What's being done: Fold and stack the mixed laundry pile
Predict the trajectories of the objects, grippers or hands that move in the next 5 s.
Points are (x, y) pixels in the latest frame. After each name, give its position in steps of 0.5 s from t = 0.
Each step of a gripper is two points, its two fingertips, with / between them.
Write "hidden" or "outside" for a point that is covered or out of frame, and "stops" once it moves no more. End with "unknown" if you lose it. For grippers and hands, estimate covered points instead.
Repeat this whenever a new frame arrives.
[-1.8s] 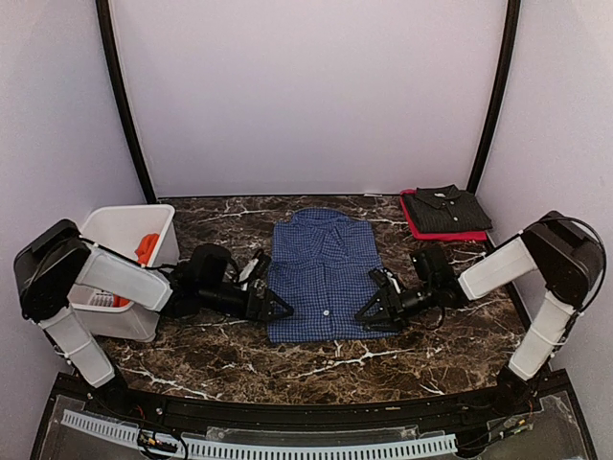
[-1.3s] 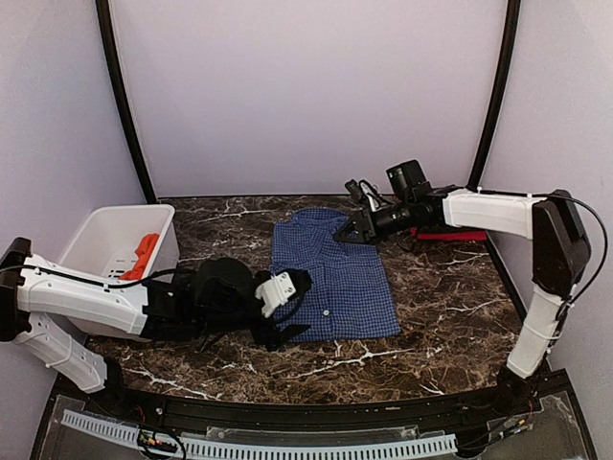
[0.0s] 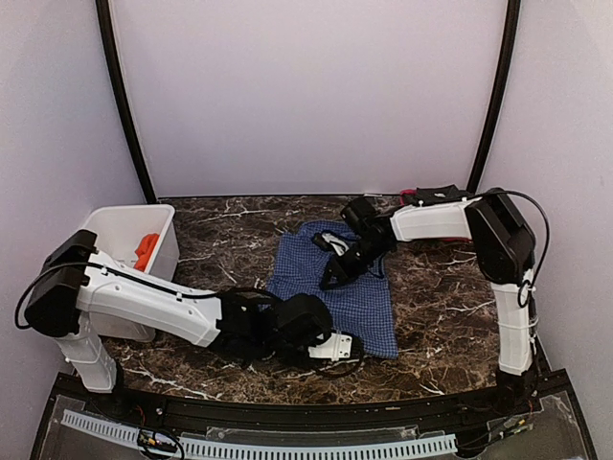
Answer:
blue checked shirt: (331, 292) (340, 328) (343, 314) (342, 305) (341, 305) (338, 314) (335, 340) (335, 365) (335, 372) (333, 367) (326, 354)
robot's left gripper: (322, 337)/(321, 338) (325, 361)/(325, 363) (336, 308)/(336, 311) (338, 270)/(337, 278) (330, 246)/(330, 260) (307, 306)/(310, 316) (299, 381)/(301, 395) (323, 351)/(326, 368) (323, 362)/(324, 368) (326, 346)/(327, 346) (317, 311)/(317, 311)
robot's right gripper: (322, 287)/(325, 286) (337, 245)/(342, 244) (351, 266)/(355, 264) (346, 271)/(349, 271) (346, 266)/(352, 265) (331, 270)/(335, 269) (326, 327)/(329, 325) (328, 287)/(333, 286) (327, 310)/(328, 310) stops

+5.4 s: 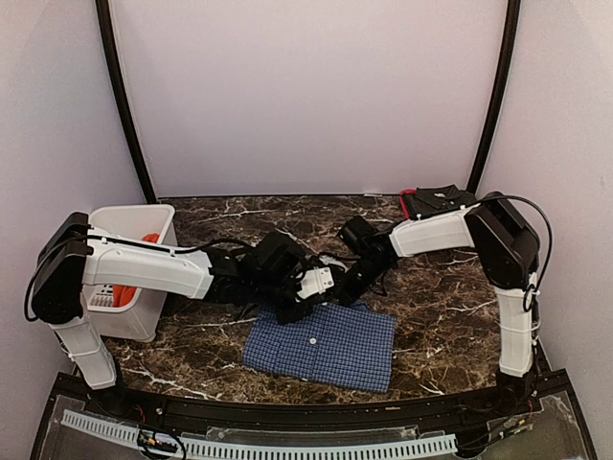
blue checked shirt: (321, 345) (321, 345) (323, 355) (326, 365) (326, 365) (326, 366) (326, 366) (326, 366) (324, 357) (319, 348) (319, 343)
robot's left gripper: (314, 301)/(314, 301) (314, 323)/(314, 323) (313, 333)/(314, 345) (326, 331)/(327, 349) (326, 339)/(327, 350) (325, 340)/(325, 341) (319, 335)/(319, 353) (319, 343)/(319, 344) (318, 317)/(318, 317) (314, 305)/(315, 306) (307, 278)/(314, 296)
robot's right gripper: (324, 311)/(326, 310) (331, 284)/(333, 283) (328, 317)/(329, 317) (328, 321)/(328, 321) (331, 300)/(331, 300) (327, 327)/(327, 327) (326, 327)/(326, 327) (326, 327)/(326, 327) (326, 327)/(326, 327) (327, 323)/(328, 323) (361, 265)/(372, 264)

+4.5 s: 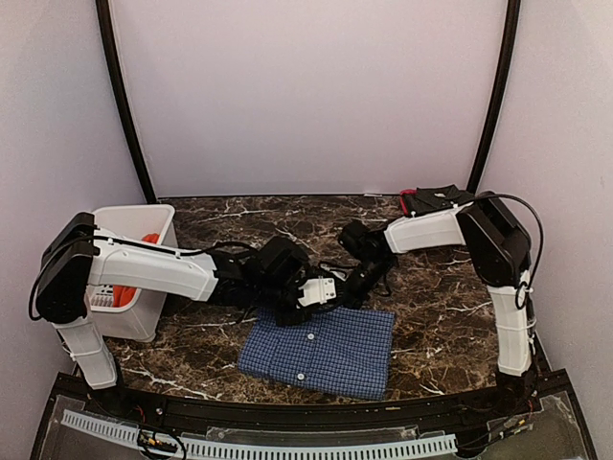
blue checked shirt: (319, 348) (319, 342) (319, 342) (320, 340) (326, 331) (334, 315) (338, 306) (336, 304) (329, 298) stops
robot's left gripper: (315, 304)/(315, 305) (304, 274)/(312, 292) (266, 280)/(279, 286) (275, 297)/(284, 297) (284, 277)/(284, 277) (282, 281)/(286, 282) (258, 242)/(287, 245) (299, 282)/(322, 278) (284, 271)/(307, 268) (309, 325)/(327, 325) (281, 307)/(303, 309)
robot's right gripper: (327, 321)/(328, 321) (365, 265)/(376, 265) (377, 310)/(389, 312) (383, 319)/(383, 319) (393, 303)/(393, 303) (391, 292)/(391, 292) (375, 256)/(396, 255) (359, 284)/(370, 293) (366, 267)/(374, 277) (348, 314)/(355, 326) (366, 305)/(370, 317)

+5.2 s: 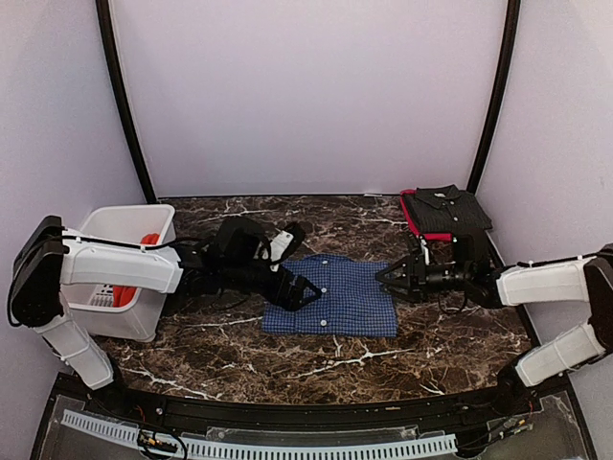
blue checked shirt: (329, 297) (329, 296) (328, 296) (328, 295) (328, 296) (328, 298) (329, 303) (376, 286) (449, 258) (445, 275) (396, 293)
robot's left gripper: (294, 280)/(319, 296) (362, 317)/(366, 339) (377, 329)/(377, 333) (377, 321)/(377, 321) (375, 320)/(375, 321) (373, 320)/(373, 320) (374, 315)/(376, 327) (326, 266)/(348, 303) (300, 266)/(325, 299) (265, 247)/(296, 272) (213, 222)/(248, 226)
robot's right gripper: (377, 278)/(382, 289) (404, 293)/(412, 305) (403, 303)/(413, 316) (395, 304)/(404, 322) (383, 295)/(389, 312) (370, 300)/(374, 314) (368, 303)/(368, 304) (395, 286)/(395, 286) (468, 236)/(469, 236) (413, 262)/(413, 261) (324, 328)/(335, 315)

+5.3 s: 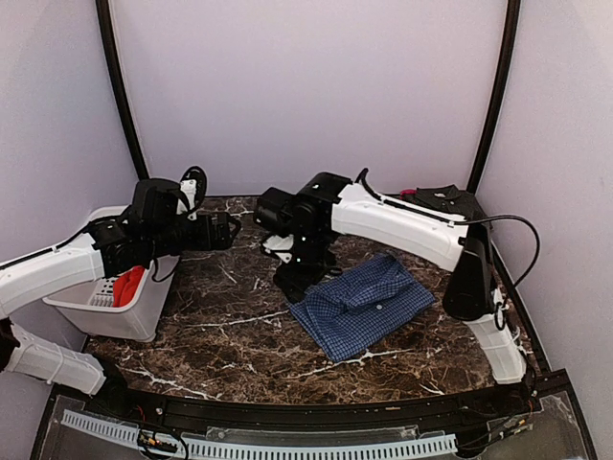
blue checked shirt: (361, 306) (361, 306) (361, 306) (360, 303) (348, 296) (335, 289) (326, 296) (326, 296) (324, 290) stops
robot's left gripper: (205, 226)/(239, 225) (300, 259)/(324, 288) (352, 295)/(358, 318) (326, 278)/(327, 279) (276, 267)/(301, 273) (269, 271)/(291, 274) (242, 277)/(265, 278) (287, 267)/(302, 266) (271, 271)/(287, 267) (329, 269)/(343, 292) (366, 317)/(368, 336)
robot's right gripper: (292, 302)/(312, 282) (384, 204)/(403, 207) (419, 228)/(436, 237) (413, 252)/(427, 260) (393, 277)/(405, 283) (386, 290)/(388, 291) (380, 296)/(390, 301) (360, 268)/(364, 272) (372, 266)/(376, 271) (395, 260)/(401, 267) (400, 291)/(407, 301)

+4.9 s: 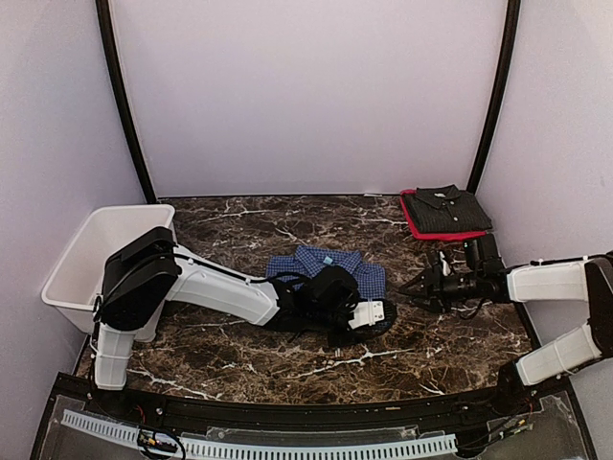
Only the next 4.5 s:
blue checked shirt: (325, 288) (325, 288) (325, 286) (326, 286) (327, 286) (327, 286) (326, 286) (352, 248) (381, 229) (415, 204)
robot's left gripper: (365, 315)/(367, 337) (369, 322)/(370, 323) (375, 310)/(375, 312) (374, 308)/(374, 309) (373, 310)/(373, 311) (371, 310)/(371, 311) (371, 308)/(371, 310) (346, 283)/(363, 318) (329, 301)/(346, 333) (327, 298)/(345, 330)
robot's right gripper: (400, 290)/(407, 300) (397, 295)/(405, 309) (384, 298)/(393, 315) (369, 292)/(375, 309) (362, 292)/(365, 304) (366, 290)/(368, 300) (366, 290)/(367, 293) (375, 233)/(375, 234) (408, 209)/(409, 209) (432, 176)/(432, 175)

